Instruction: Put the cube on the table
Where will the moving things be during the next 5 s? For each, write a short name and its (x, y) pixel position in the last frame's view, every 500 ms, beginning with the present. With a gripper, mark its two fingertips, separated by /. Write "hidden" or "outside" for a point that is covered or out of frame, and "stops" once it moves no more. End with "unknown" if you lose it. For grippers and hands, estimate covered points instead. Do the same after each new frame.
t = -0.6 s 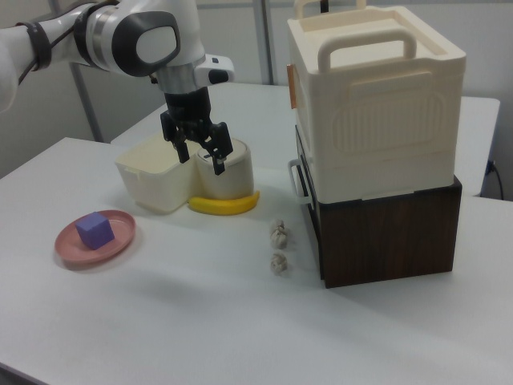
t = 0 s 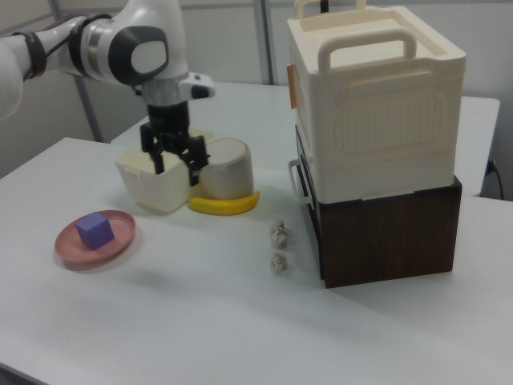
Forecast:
purple cube: (95, 230) (95, 230) (95, 229) (96, 225) (97, 222) (97, 220) (97, 221) (95, 219) (94, 217) stops
pink plate: (95, 237) (95, 237) (95, 235) (95, 232) (95, 229) (95, 227) (95, 227) (94, 225) stops
gripper: (197, 185)/(165, 175) (116, 194)/(91, 184) (102, 237)/(82, 229) (106, 230)/(99, 227) (110, 226)/(92, 217) (110, 219)/(95, 207) (109, 227)/(95, 215) (109, 226)/(99, 219) (104, 222)/(104, 222) (112, 201)/(112, 201) (127, 191)/(118, 187)

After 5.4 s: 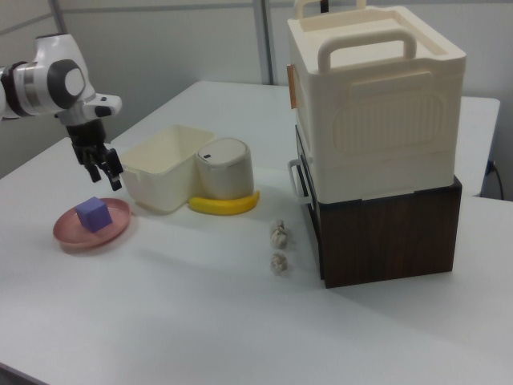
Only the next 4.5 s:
purple cube: (94, 214) (94, 214) (94, 214) (96, 212) (98, 213) (102, 211) (117, 202) (137, 201) (169, 223) (201, 245)
gripper: (121, 190)/(103, 183) (107, 202)/(88, 193) (105, 219)/(87, 210) (107, 214)/(89, 203) (109, 210)/(93, 199) (111, 220)/(95, 210) (118, 211)/(106, 204) (163, 218)/(150, 213) (218, 251)/(202, 246) (214, 217)/(191, 211)

